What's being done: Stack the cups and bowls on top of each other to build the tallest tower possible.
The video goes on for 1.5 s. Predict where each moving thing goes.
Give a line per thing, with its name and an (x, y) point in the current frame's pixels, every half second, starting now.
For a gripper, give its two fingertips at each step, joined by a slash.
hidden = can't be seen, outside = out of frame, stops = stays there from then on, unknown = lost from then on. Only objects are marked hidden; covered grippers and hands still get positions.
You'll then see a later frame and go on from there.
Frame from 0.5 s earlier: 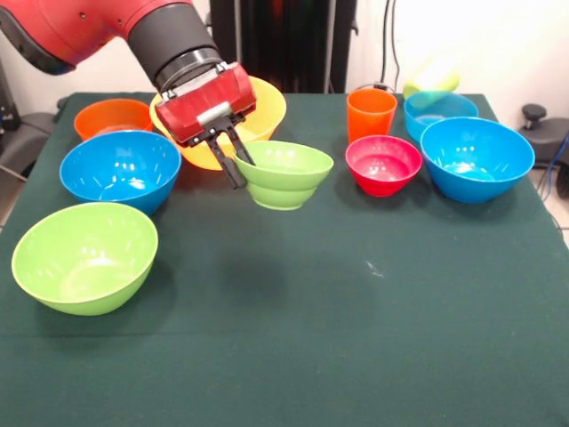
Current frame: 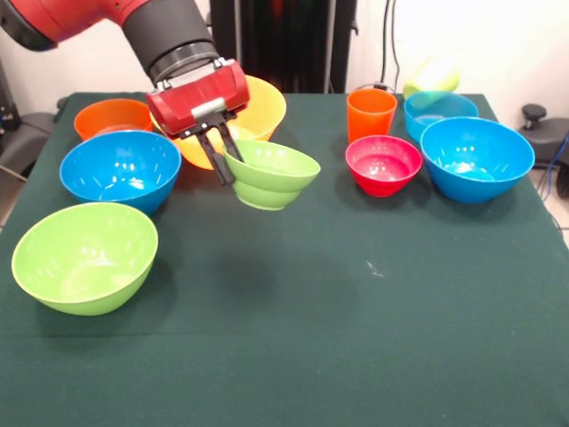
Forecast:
small green ridged bowl: (271, 173) (256, 173) (266, 173) (279, 173)
gripper: (244, 174)/(244, 174) (226, 171)/(226, 171) (235, 168)/(235, 168) (249, 171)/(249, 171)

